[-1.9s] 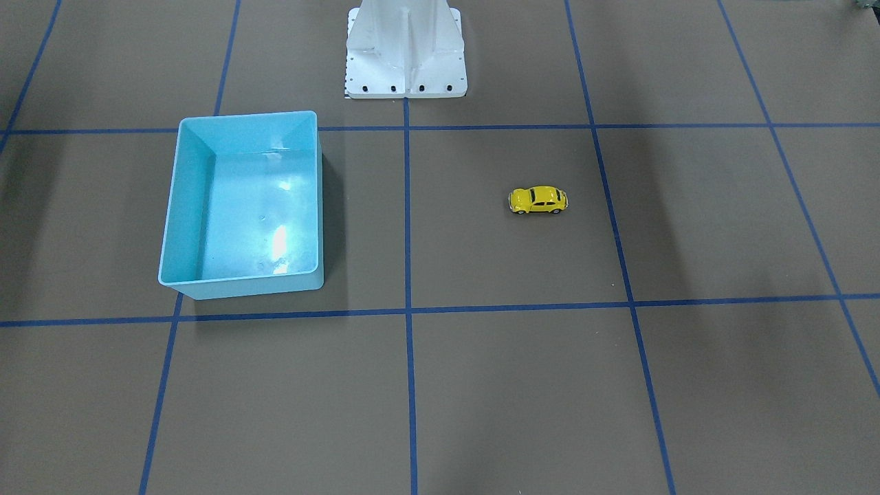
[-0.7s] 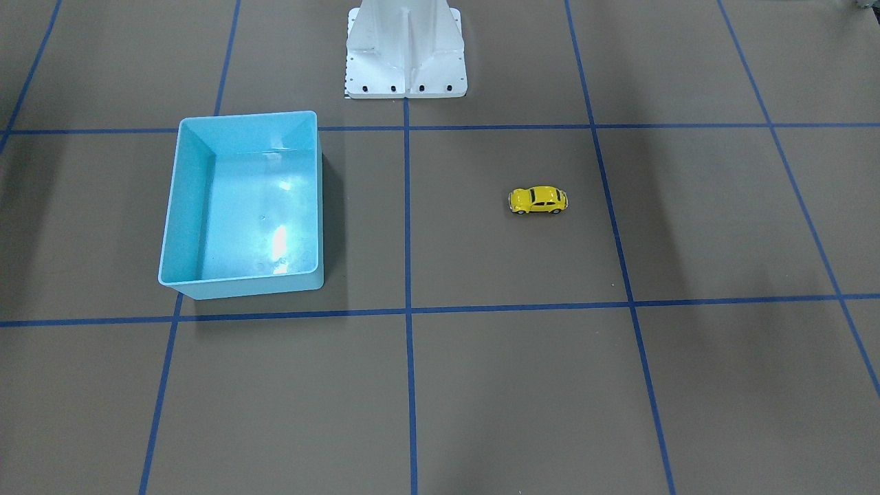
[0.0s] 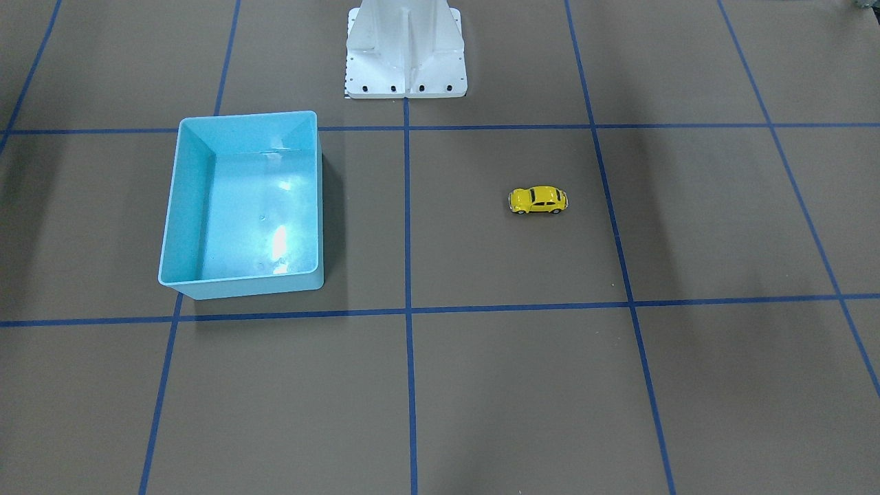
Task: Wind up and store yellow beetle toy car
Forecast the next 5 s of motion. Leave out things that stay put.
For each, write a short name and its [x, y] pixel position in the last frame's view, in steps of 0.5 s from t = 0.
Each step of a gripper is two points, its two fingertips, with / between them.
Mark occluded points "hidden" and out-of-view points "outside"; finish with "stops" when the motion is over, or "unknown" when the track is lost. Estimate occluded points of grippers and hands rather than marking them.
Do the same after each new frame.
robot's left gripper: outside outside outside outside outside/[863, 189] [867, 229]/[804, 210] [789, 239]/[731, 214] [717, 241]/[666, 210] [639, 237]/[597, 203] [585, 230]/[553, 194] [565, 240]/[548, 200]

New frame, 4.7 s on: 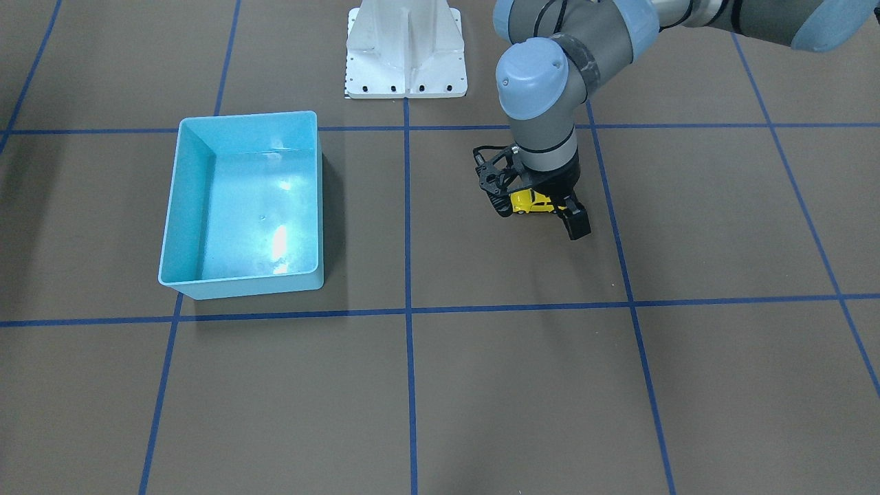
yellow beetle toy car: [538, 201] [538, 201] [538, 201] [538, 201] [538, 201] [538, 201] [538, 201] [538, 200] [539, 199] [542, 199] [554, 208]
robot's left gripper: [575, 234]/[550, 195] [557, 240]/[544, 199] [538, 224]/[527, 183] [522, 204]/[515, 164] [525, 205]/[520, 166] [523, 212]/[519, 173] [522, 218]/[518, 179] [523, 220]/[519, 181] [522, 218]/[519, 186] [521, 213]/[519, 192] [527, 218]/[524, 196]

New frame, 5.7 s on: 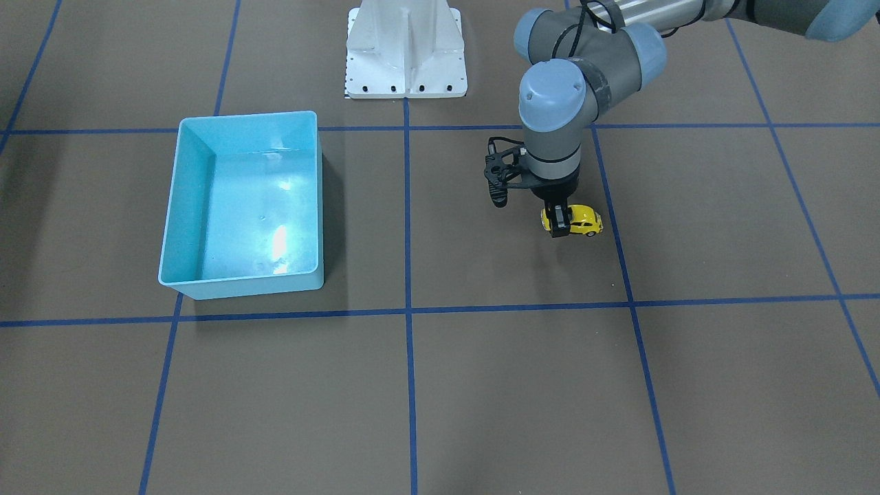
yellow beetle toy car: [572, 220] [579, 220] [586, 221] [592, 225] [599, 229] [603, 232] [606, 232] [614, 231] [621, 230] [631, 229] [642, 229]
robot's left gripper: [555, 235]/[551, 212] [565, 232]/[562, 208] [575, 236]/[571, 212] [580, 238]/[576, 215] [587, 241]/[583, 218] [588, 246]/[584, 223] [590, 246]/[587, 223] [596, 245]/[593, 222] [606, 244]/[603, 221] [617, 243]/[613, 221] [628, 243]/[624, 220]

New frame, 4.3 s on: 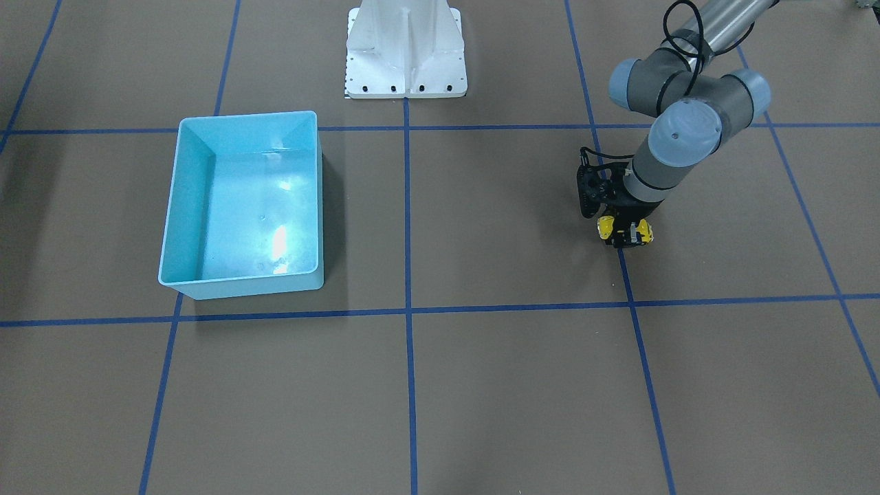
yellow beetle toy car: [626, 230] [637, 229] [649, 229] [658, 228] [664, 228] [670, 227] [677, 227] [684, 228] [689, 228] [688, 228] [622, 223]
robot's left gripper: [612, 244]/[609, 221] [623, 243]/[620, 221] [633, 242]/[630, 220] [640, 241]/[637, 219] [644, 241]/[641, 219] [651, 241]/[648, 219] [659, 242]/[655, 220] [668, 243]/[665, 221] [677, 243]/[674, 221] [681, 246]/[678, 220] [687, 252]/[681, 212]

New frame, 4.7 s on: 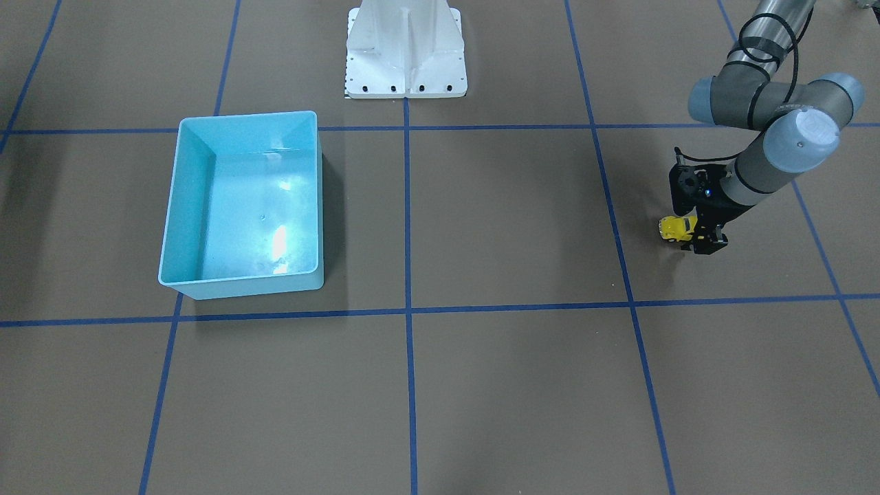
yellow beetle toy car: [687, 228] [572, 220] [456, 211] [357, 203] stops
robot's left gripper: [683, 249]/[679, 215] [689, 253]/[682, 212] [718, 261]/[705, 220] [778, 270]/[740, 232] [874, 271]/[814, 245] outside/[872, 250] outside outside outside stops
robot's right gripper: outside outside outside outside outside outside [125, 132]/[54, 165] [275, 107]/[238, 149] [329, 121]/[320, 162] [348, 143]/[351, 182] [351, 157]/[355, 196]

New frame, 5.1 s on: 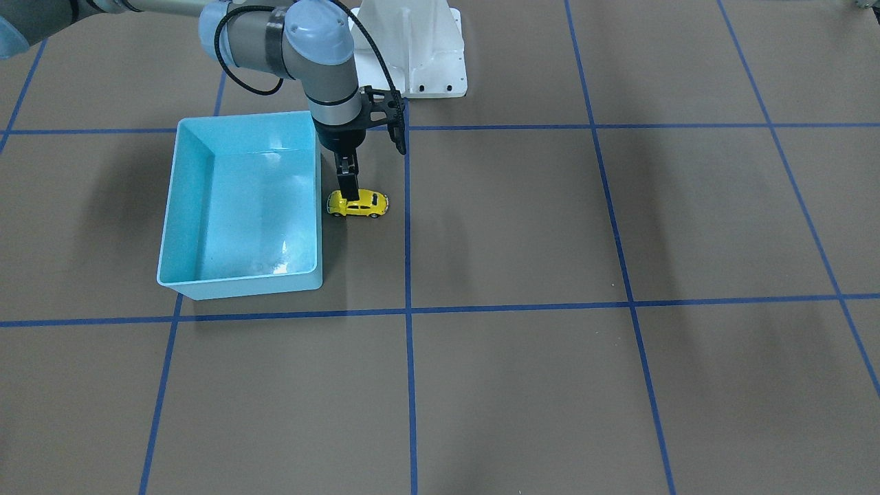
yellow beetle toy car: [357, 203] [357, 203] [357, 203] [359, 203] [369, 199] [379, 196] [365, 173] [325, 177] [277, 195] [249, 205] [250, 206]
robot's right gripper: [349, 160]/[352, 199] [352, 173]/[351, 212] [359, 182]/[357, 221] [361, 184]/[359, 221] [362, 188]/[361, 215] [387, 185]/[387, 204] [391, 156]/[390, 178] [270, 165]/[268, 189] [244, 186]/[245, 208] [254, 195]/[257, 216] [253, 187]/[257, 220]

